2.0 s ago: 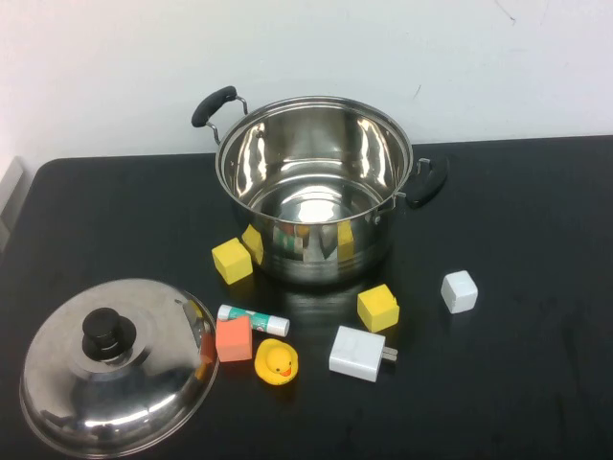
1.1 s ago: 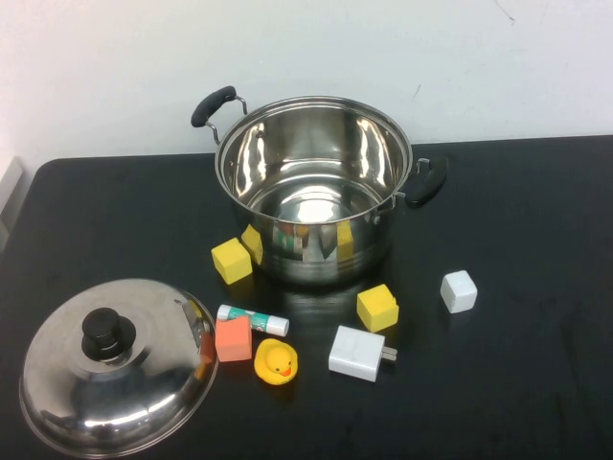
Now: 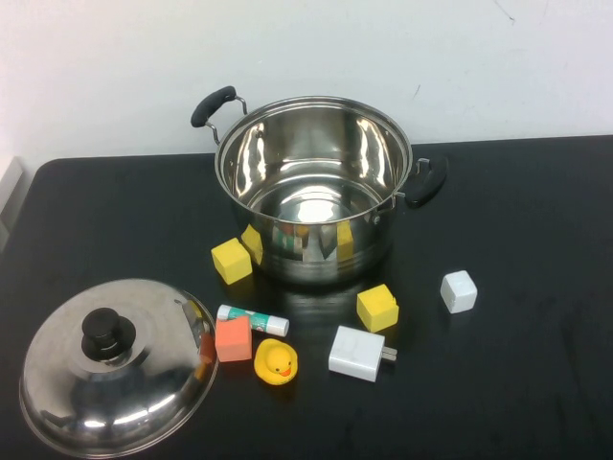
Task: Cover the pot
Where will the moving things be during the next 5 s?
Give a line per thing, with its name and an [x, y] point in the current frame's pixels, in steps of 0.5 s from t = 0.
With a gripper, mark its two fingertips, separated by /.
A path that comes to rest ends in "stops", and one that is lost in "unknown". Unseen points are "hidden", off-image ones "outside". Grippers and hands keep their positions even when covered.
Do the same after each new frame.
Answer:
steel lid with black knob: [119, 368] [119, 368] [119, 368] [119, 368] [118, 368] [109, 359] [84, 307] [61, 201] [208, 112] [294, 127] [311, 144]
robot's left gripper: outside outside outside [4, 204]/[75, 203] [80, 303]/[136, 303] [99, 304]/[128, 303] [83, 271]/[113, 270] [45, 113]/[81, 112] [242, 39]/[273, 43] [304, 74]/[331, 79] [327, 73]/[354, 78]

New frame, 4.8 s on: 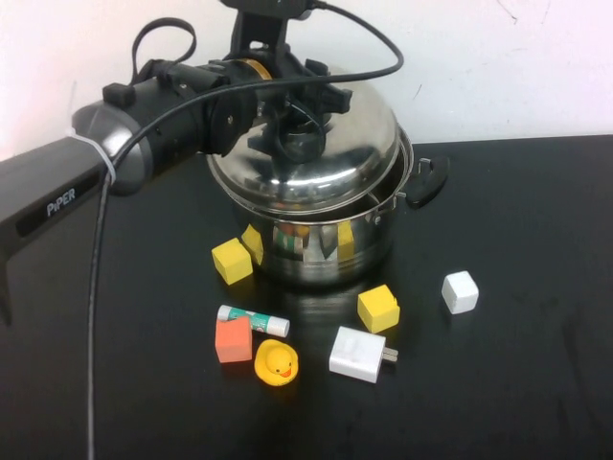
steel lid with black knob: [304, 139] [322, 150] [322, 154] [322, 157] [322, 160] [320, 165] [319, 170] [321, 169] [316, 166] stops
steel pot with black handles: [315, 189] [318, 193] [319, 194] [320, 196] stops
robot's left gripper: [314, 72]/[342, 76] [332, 89]/[359, 94] [334, 100]/[361, 105] [334, 104]/[360, 109] [334, 103]/[361, 108] [334, 104]/[361, 109] [332, 111]/[359, 117] [321, 100]/[361, 111] outside outside outside

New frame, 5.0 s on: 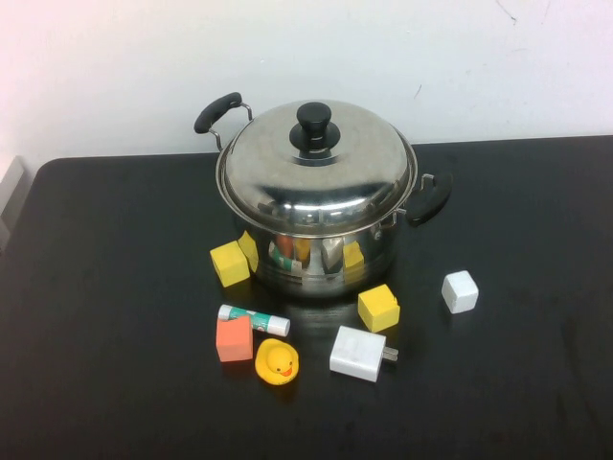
robot's left gripper: outside outside outside outside outside [7, 396]/[7, 396] [28, 456]/[28, 456] outside outside stops

